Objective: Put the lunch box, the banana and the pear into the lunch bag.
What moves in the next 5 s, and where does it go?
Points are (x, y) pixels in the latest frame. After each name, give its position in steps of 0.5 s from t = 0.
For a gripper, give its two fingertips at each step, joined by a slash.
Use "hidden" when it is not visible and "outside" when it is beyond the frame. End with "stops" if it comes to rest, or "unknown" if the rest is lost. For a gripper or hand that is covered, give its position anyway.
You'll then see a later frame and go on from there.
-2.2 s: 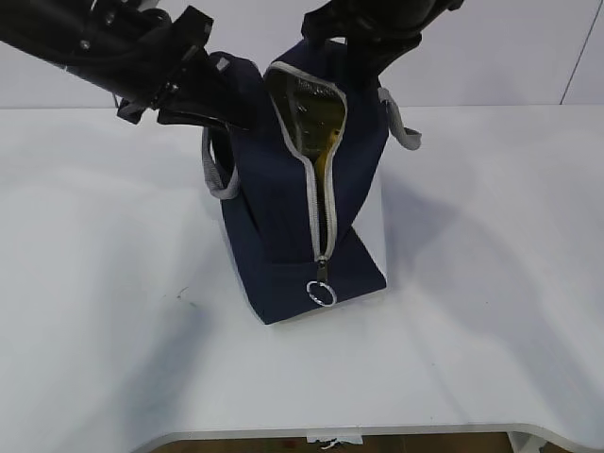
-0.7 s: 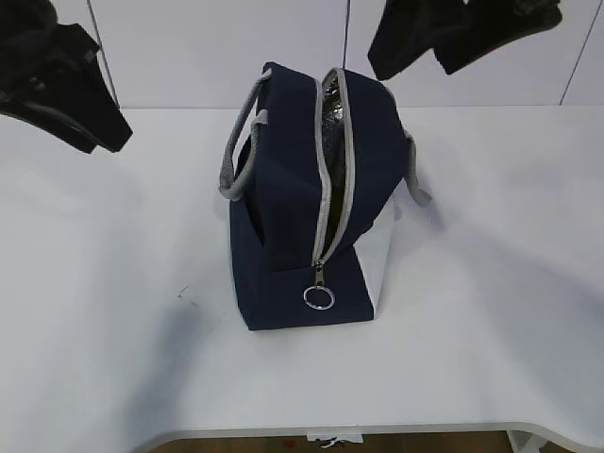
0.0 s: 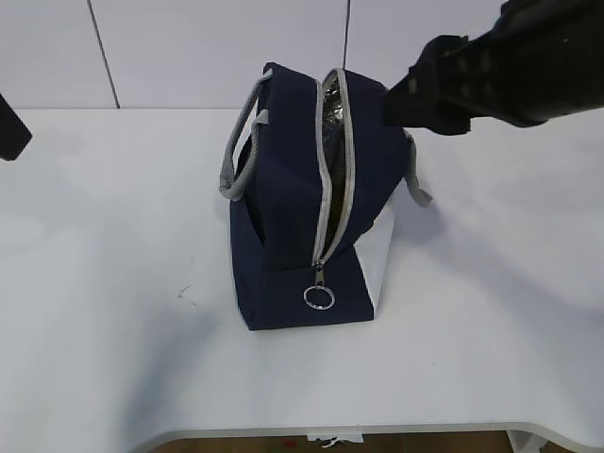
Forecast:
robot's left gripper: outside/(18, 148) outside/(19, 148) outside/(21, 147) outside/(21, 147) outside/(21, 147) outside/(21, 147) outside/(22, 147) outside/(19, 147) (8, 144)/(31, 143) (32, 138)/(54, 133) (33, 137)/(55, 132)
robot's right gripper: (385, 113)/(436, 107) (329, 134)/(377, 108) (367, 279)/(410, 245) (335, 327)/(373, 295) (305, 325)/(341, 296) (291, 321)/(326, 293) (289, 320)/(316, 299) (294, 317)/(311, 303) (302, 309)/(306, 306) (310, 306)/(310, 306) (319, 274)/(319, 274)

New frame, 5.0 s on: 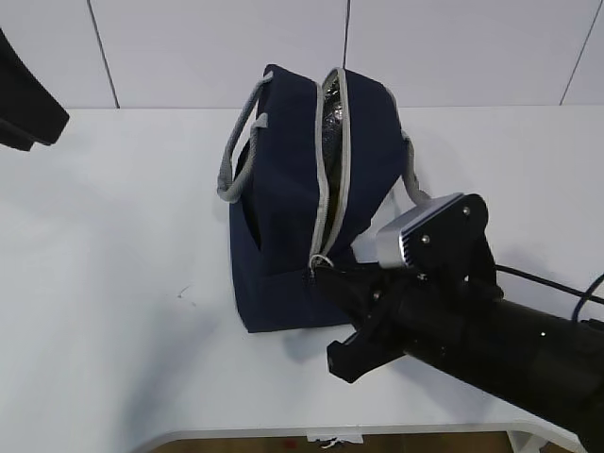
navy lunch bag: (311, 196) (307, 190) (301, 177) (297, 159) (296, 161) (294, 160) (293, 160) (289, 166) (284, 174) (286, 181) (293, 195)
robot's left gripper: (33, 137)/(55, 132) (34, 137)/(56, 133) (23, 140)/(45, 138) (72, 162)/(91, 165) (165, 162)/(186, 168) (202, 172)/(229, 182) (223, 196)/(228, 198) (201, 218)/(201, 218) (193, 216)/(193, 216) (186, 209)/(186, 209) (180, 184)/(205, 201)
robot's right gripper: (319, 274)/(319, 274) (327, 236)/(327, 236) (298, 154)/(298, 154) (284, 88)/(284, 88) (285, 107)/(285, 107) (280, 92)/(280, 92) (280, 86)/(280, 86) (280, 70)/(280, 70) (344, 44)/(344, 44) (372, 49)/(372, 49) (362, 54)/(362, 54)

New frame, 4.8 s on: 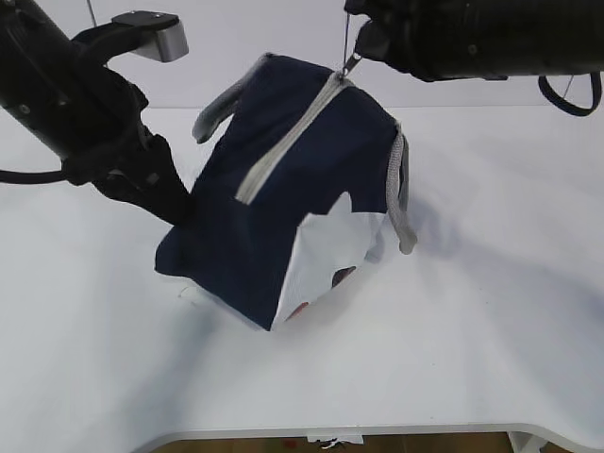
navy lunch bag: (284, 188) (308, 206) (291, 209) (274, 211) (266, 211) (265, 212) (244, 222) (225, 222) (212, 221) (205, 216) (202, 202)
robot's left gripper: (183, 208)/(195, 218) (217, 133)/(248, 137) (211, 162)/(243, 161) (209, 165)/(243, 161) (207, 149)/(244, 143) (236, 168)/(243, 168) (189, 187)/(189, 187) (147, 161)/(147, 161) (142, 156)/(142, 157) (142, 140)/(142, 141) (133, 135)/(133, 135)
robot's right gripper: (365, 46)/(365, 46) (360, 60)/(360, 60) (339, 67)/(339, 67) (293, 42)/(293, 42) (280, 30)/(280, 30) (277, 33)/(277, 33) (270, 47)/(270, 47) (264, 44)/(265, 44) (254, 26)/(254, 26) (253, 9)/(253, 10) outside

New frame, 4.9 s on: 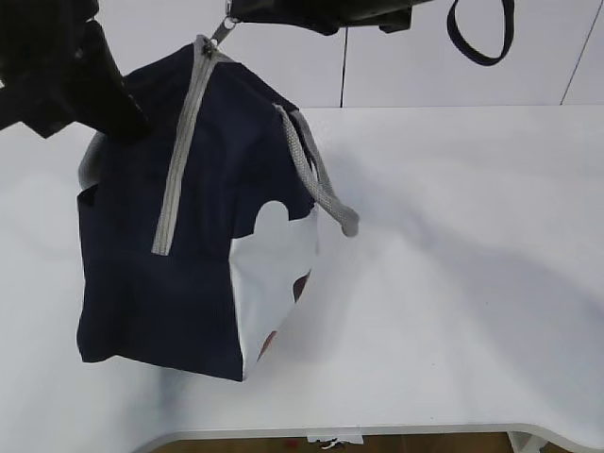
navy lunch bag: (196, 210) (218, 180) (239, 193) (238, 198) (237, 202) (239, 200) (223, 202) (205, 203) (203, 203) (205, 201) (208, 190)
robot's left gripper: (134, 134)/(134, 134) (152, 100)/(152, 100) (188, 118)/(188, 119) (181, 118)/(199, 133) (150, 157)/(177, 165) (167, 152)/(168, 153) (138, 151)/(138, 151) (105, 138)/(105, 139) (109, 127)/(110, 128) (112, 124)/(112, 124) (121, 117)/(122, 117)
robot's right gripper: outside outside (248, 1)/(248, 1) (248, 3)/(248, 4) (248, 6)/(248, 6) (247, 5)/(248, 5) (245, 2)/(246, 2) (248, 14)/(248, 14) outside outside outside

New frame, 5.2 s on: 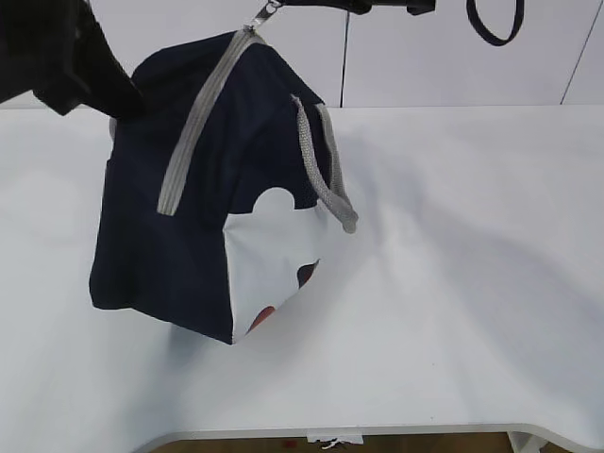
navy lunch bag: (211, 187) (238, 192) (248, 196) (252, 199) (250, 202) (231, 211) (211, 221) (198, 227) (190, 233) (188, 238) (186, 243)
robot's left gripper: (129, 110)/(129, 110) (176, 139)/(176, 139) (174, 135)/(192, 145) (198, 128)/(234, 130) (212, 146)/(212, 146) (179, 158)/(179, 158) (149, 150)/(149, 150) (135, 147)/(135, 148) (132, 143)/(134, 146) (127, 76)/(153, 99) (198, 59)/(227, 69)
robot's right gripper: outside outside (275, 3)/(275, 3) (267, 11)/(267, 11) (265, 15)/(265, 15) (266, 11)/(266, 11) (313, 32)/(313, 32) (339, 99)/(339, 99) (324, 101)/(324, 101) (322, 101)/(322, 101) (320, 104)/(320, 104)

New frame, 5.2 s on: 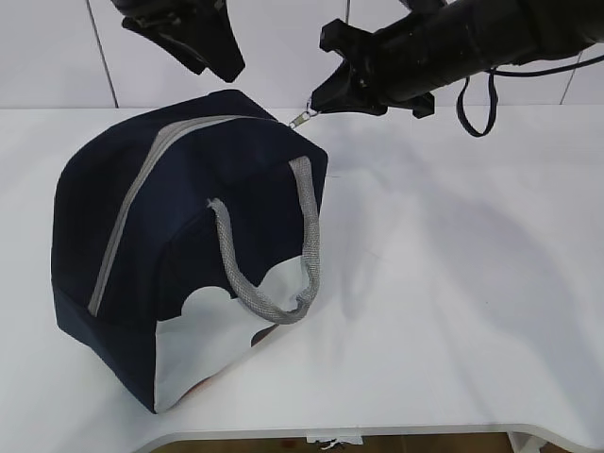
navy lunch bag: (185, 244) (185, 244) (185, 244) (185, 244) (187, 238) (201, 216) (210, 195) (201, 189) (200, 199) (200, 219) (196, 226)
robot's left gripper: (209, 63)/(237, 70) (227, 71)/(254, 69) (228, 80)/(254, 78) (235, 103)/(260, 102) (246, 104)/(248, 104) (243, 62)/(244, 62) (242, 29)/(243, 29) (237, 24)/(238, 24) (246, 54)/(247, 54) (242, 98)/(243, 98) (222, 107)/(248, 110)
robot's right gripper: (320, 104)/(320, 104) (320, 104)/(320, 104) (320, 104)/(320, 104) (321, 103)/(321, 103) (322, 102)/(322, 102) (329, 90)/(330, 90) (329, 104)/(329, 104) (323, 122)/(323, 122) (324, 120)/(340, 127) (347, 102)/(377, 102) (446, 125)/(483, 118)

